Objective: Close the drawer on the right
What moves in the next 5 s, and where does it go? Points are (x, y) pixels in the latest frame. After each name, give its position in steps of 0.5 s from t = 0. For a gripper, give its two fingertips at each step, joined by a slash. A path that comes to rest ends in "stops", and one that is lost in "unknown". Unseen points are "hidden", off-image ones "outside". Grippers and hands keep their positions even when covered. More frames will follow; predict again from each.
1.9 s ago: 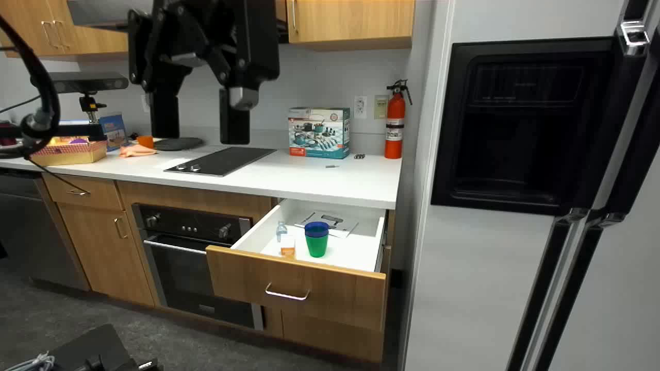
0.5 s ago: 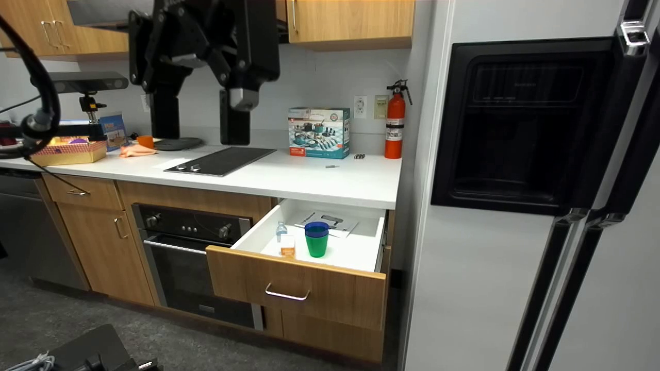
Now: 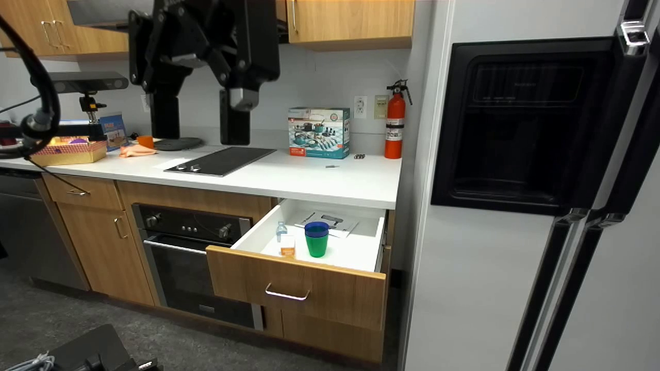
gripper: (232, 145)/(169, 140) (232, 145)/(169, 140) (232, 145)/(169, 140) (234, 152)/(175, 146) (279, 180)/(227, 168) (299, 210)/(253, 197) (299, 213)/(253, 200) (310, 241)/(271, 223) (324, 266)/(289, 250) (327, 276)/(293, 261) (327, 274)/(297, 257)

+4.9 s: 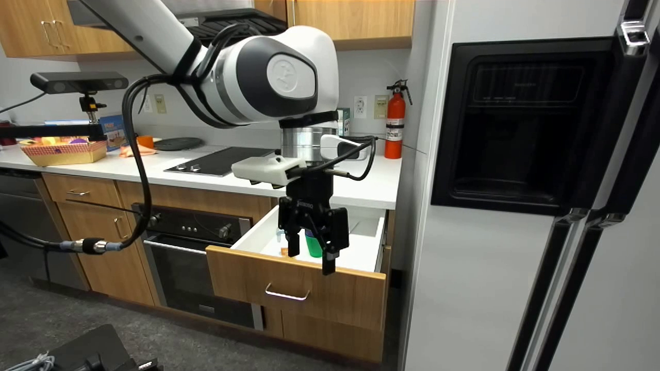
wooden drawer with metal handle: (304, 267) (304, 267) (304, 267) (304, 267) (304, 267) (304, 267) (304, 267) (304, 267) (304, 267) (308, 262) (313, 254)
gripper: (327, 273)/(296, 257) (322, 307)/(301, 283) (324, 326)/(304, 302) (320, 321)/(302, 303) (312, 312)/(305, 307) (302, 298)/(302, 297) (300, 283)/(300, 283) (301, 283)/(300, 283) (306, 278)/(306, 278) (311, 268)/(311, 268) (321, 245)/(320, 245)

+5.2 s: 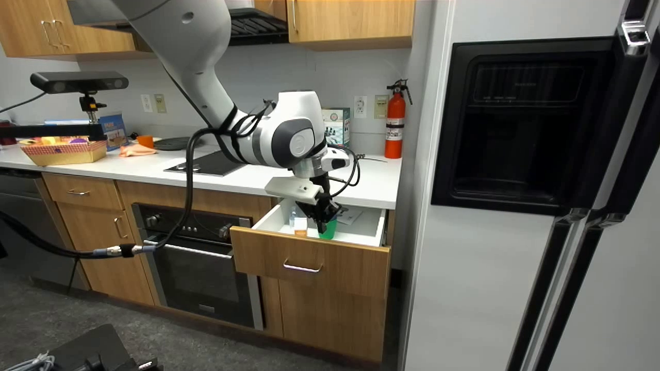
wooden drawer with metal handle: (315, 250) (316, 249) (316, 249) (316, 249) (316, 249) (316, 249) (317, 246) (321, 239) (322, 237) stops
gripper: (323, 232)/(323, 232) (317, 230)/(317, 230) (310, 242)/(309, 242) (303, 262)/(302, 262) (302, 264)/(302, 264) (304, 258)/(303, 257) (308, 246)/(307, 246) (312, 230)/(312, 230) (312, 222)/(312, 222) (312, 225)/(311, 225) (314, 235)/(314, 235)

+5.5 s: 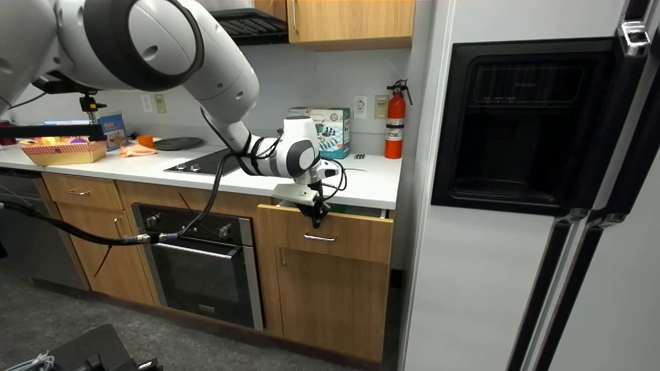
gripper: (318, 227)/(317, 226) (315, 194)/(314, 194) (314, 175)/(314, 175) (317, 194)/(317, 194) (319, 208)/(319, 208) (321, 203)/(320, 203) (320, 200)/(320, 200) (313, 187)/(313, 187) (309, 204)/(309, 204) (316, 217)/(315, 217) (322, 218)/(321, 218)

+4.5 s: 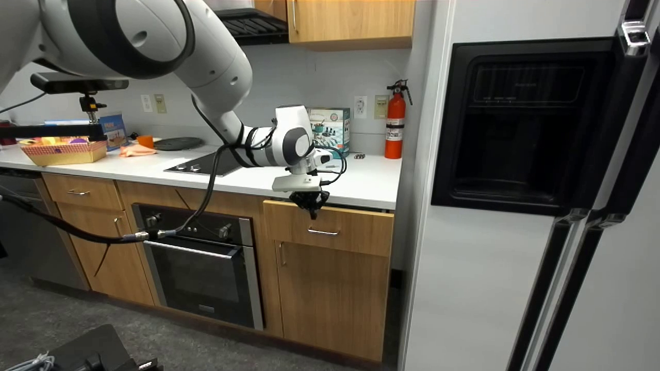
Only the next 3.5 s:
gripper: (315, 217)/(315, 217) (321, 218)/(321, 218) (327, 212)/(327, 212) (329, 210)/(329, 210) (318, 216)/(318, 216) (319, 214)/(319, 214) (321, 215)/(321, 215) (320, 210)/(320, 210)

